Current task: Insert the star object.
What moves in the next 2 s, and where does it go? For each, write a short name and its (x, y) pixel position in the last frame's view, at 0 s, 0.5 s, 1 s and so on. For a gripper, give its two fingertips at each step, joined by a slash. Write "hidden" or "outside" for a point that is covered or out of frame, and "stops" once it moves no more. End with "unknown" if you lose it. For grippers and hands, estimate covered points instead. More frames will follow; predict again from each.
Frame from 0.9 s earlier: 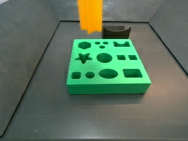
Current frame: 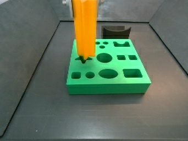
orange star peg: (85, 28) (85, 32) (84, 35) (84, 37) (85, 43)
robot gripper: (73, 18)/(97, 18) (73, 23)/(96, 23) (72, 27)/(95, 27) (72, 30)/(94, 30) (74, 36)/(95, 36)

